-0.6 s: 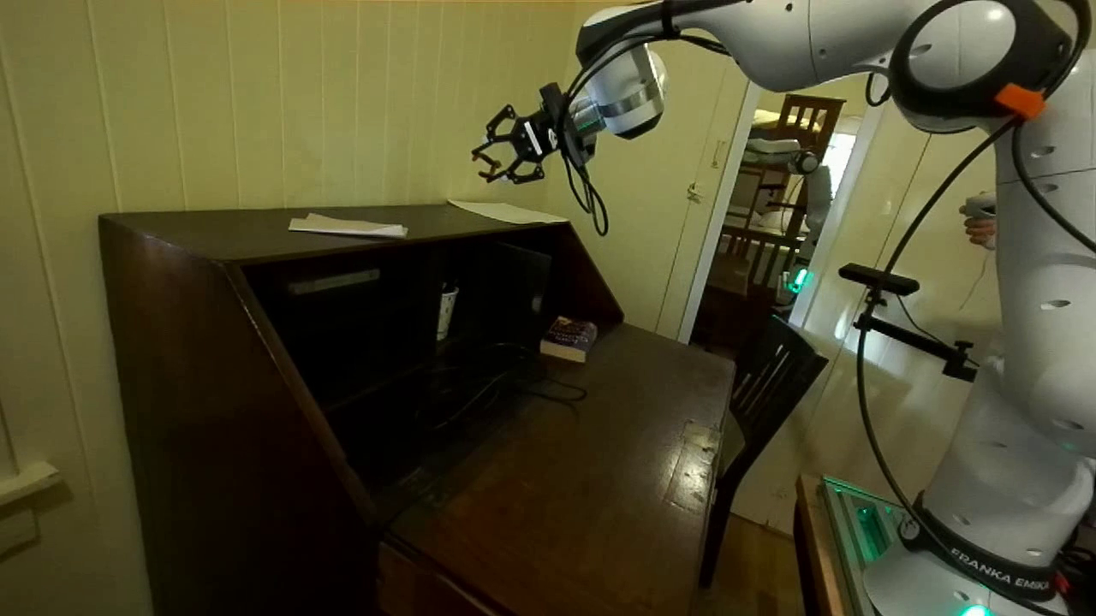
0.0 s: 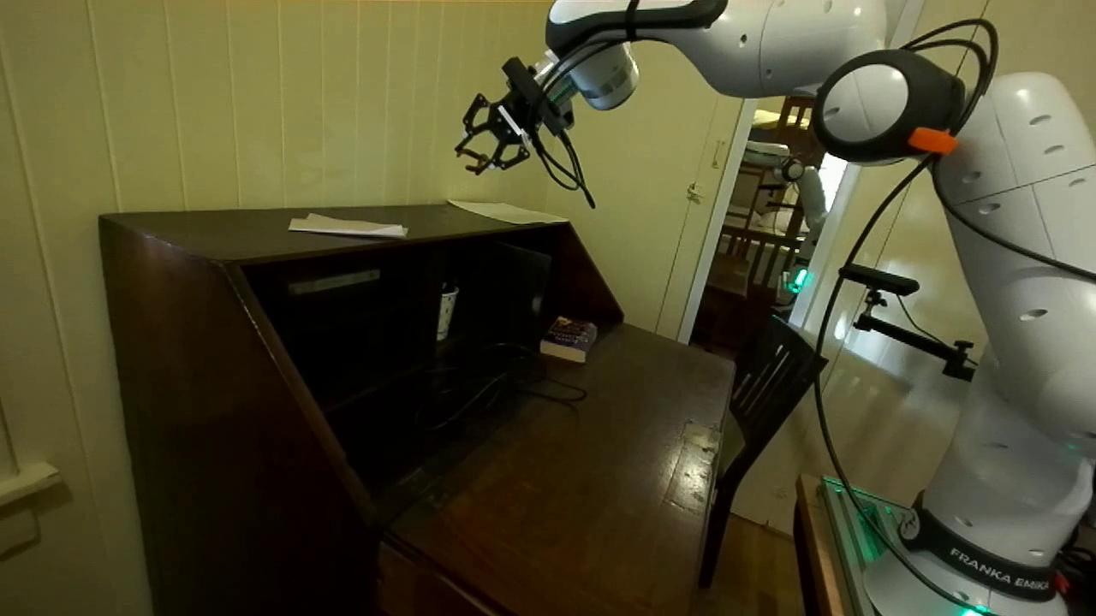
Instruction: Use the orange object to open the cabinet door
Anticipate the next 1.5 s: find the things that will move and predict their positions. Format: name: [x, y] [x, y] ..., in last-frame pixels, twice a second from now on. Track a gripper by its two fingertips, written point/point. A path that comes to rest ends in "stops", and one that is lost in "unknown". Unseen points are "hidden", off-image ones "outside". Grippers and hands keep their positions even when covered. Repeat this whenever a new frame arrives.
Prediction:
small orange stick: [473, 156] [456, 175] [439, 194] [436, 206]
gripper: [477, 174]/[459, 153] [463, 189]/[443, 169] [447, 215]/[427, 197] [441, 227]/[420, 210]

